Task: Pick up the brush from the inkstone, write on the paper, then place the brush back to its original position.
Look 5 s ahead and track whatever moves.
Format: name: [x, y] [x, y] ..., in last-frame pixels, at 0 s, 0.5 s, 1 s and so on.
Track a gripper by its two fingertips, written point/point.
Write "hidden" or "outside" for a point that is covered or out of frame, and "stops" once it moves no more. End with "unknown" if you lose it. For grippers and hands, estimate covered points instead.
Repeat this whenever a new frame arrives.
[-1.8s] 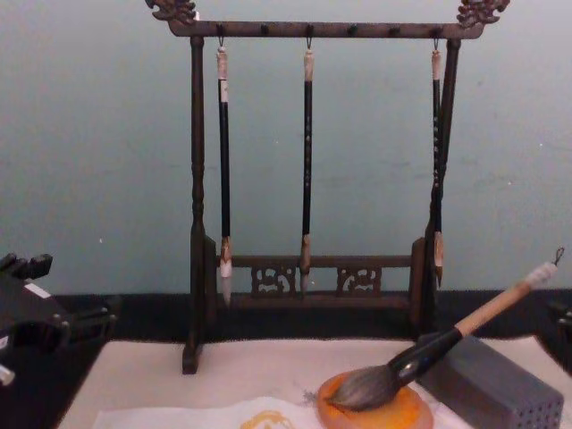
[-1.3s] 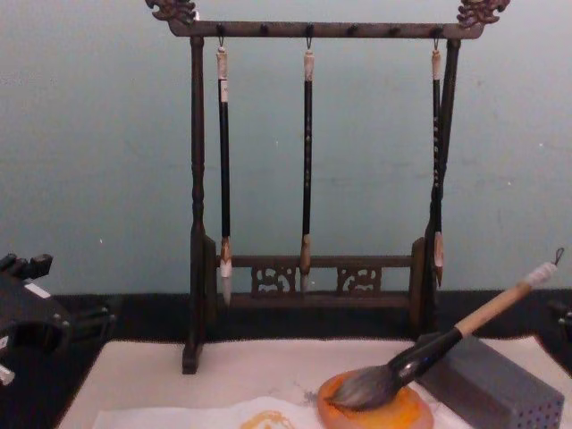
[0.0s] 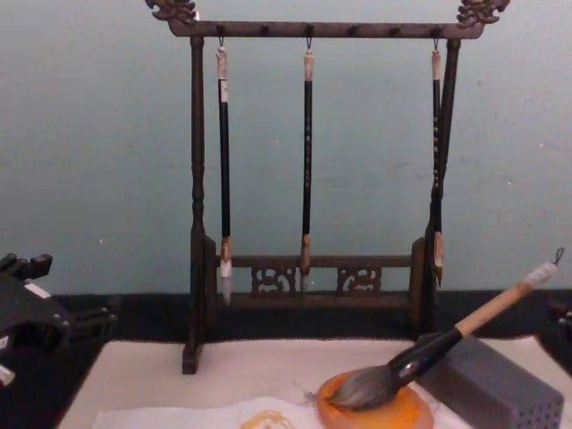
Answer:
large calligraphy brush with wooden handle: [441, 342] [441, 342] [441, 342] [441, 342] [441, 342] [441, 342] [441, 342] [441, 342] [441, 342] [442, 341] [442, 331]
robot's right gripper: [553, 303]/outside [543, 299]/outside [526, 289]/outside [501, 267]/[540, 313] [494, 260]/[528, 311] [485, 259]/[517, 311] [483, 258]/[515, 308] [485, 262]/[511, 304] [493, 275]/[505, 293] [498, 280]/[504, 289] [499, 268]/[504, 277]

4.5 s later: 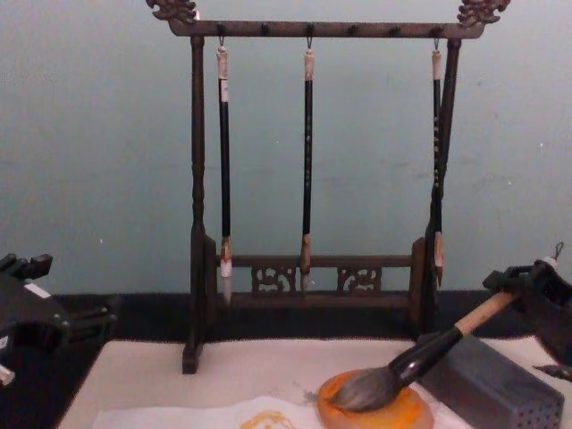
large calligraphy brush with wooden handle: [442, 341] [442, 331] [423, 307] [399, 287] [342, 293] [297, 308] [282, 335] [284, 351] [286, 367] [292, 381] [310, 387]
robot's right gripper: [498, 280]/[504, 289] [499, 268]/[504, 277] [483, 213]/[489, 222] [435, 194]/[443, 199] [365, 189]/[374, 191] [309, 194]/[319, 194] [286, 213]/[297, 212] [285, 228]/[296, 225] [286, 232]/[296, 229] [289, 251]/[299, 247] [305, 258]/[315, 254]

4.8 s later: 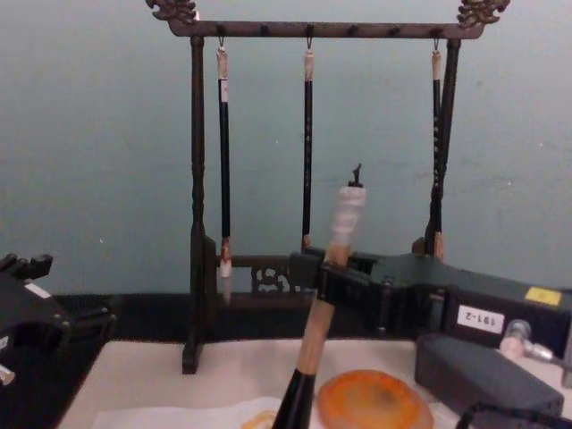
large calligraphy brush with wooden handle: [300, 389] [328, 385] [353, 379] [368, 344] [396, 274] [429, 254] [445, 265] [446, 281] [445, 299] [445, 308] [445, 312]
robot's right gripper: [297, 259]/[307, 255] [324, 258]/[334, 253] [355, 252]/[364, 247] [369, 230]/[379, 227] [415, 159]/[424, 159] [470, 156]/[477, 161] [496, 190]/[501, 198] [494, 216]/[500, 225] [493, 232]/[499, 240] [492, 241]/[498, 249] [491, 245]/[497, 254]

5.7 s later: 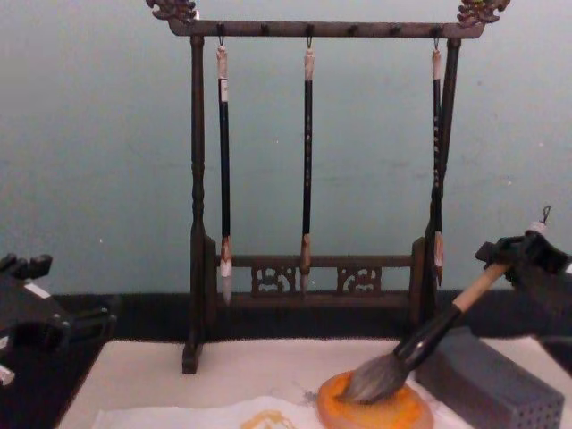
robot's right gripper: [490, 251]/[496, 259] [487, 248]/[497, 261] [477, 236]/[504, 271] [474, 231]/[509, 276] [479, 236]/[516, 280] [513, 252]/[559, 288] [489, 247]/[556, 246] [453, 293]/[522, 267] stops

